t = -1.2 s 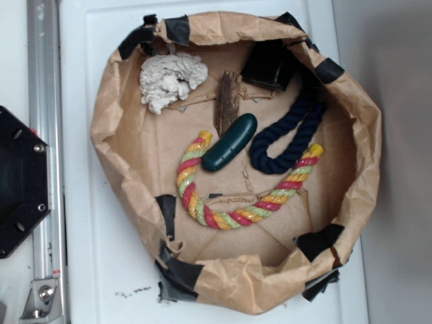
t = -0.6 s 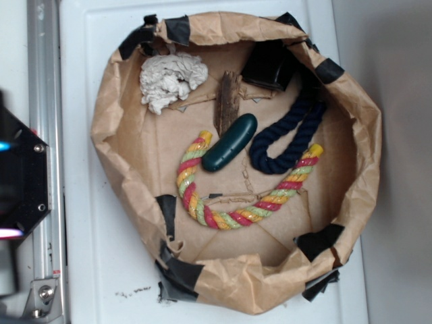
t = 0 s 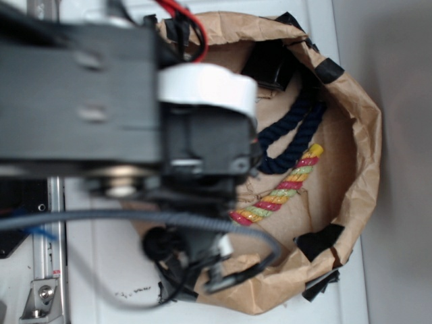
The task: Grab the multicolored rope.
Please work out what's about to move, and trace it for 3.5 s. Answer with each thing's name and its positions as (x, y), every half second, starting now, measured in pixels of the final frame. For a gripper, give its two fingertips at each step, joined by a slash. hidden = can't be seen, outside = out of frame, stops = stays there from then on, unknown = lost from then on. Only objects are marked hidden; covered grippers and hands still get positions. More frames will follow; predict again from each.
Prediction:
multicolored rope: (242, 192) (242, 192) (242, 192) (242, 192) (243, 192) (248, 184) (255, 170) (268, 130)
robot gripper: (162, 179)/(219, 162) (203, 179)/(257, 155) (207, 176)/(256, 153) (223, 184)/(261, 155) (249, 211)/(255, 178) (264, 212)/(256, 185) (271, 194)/(264, 178) (296, 154)/(287, 138)

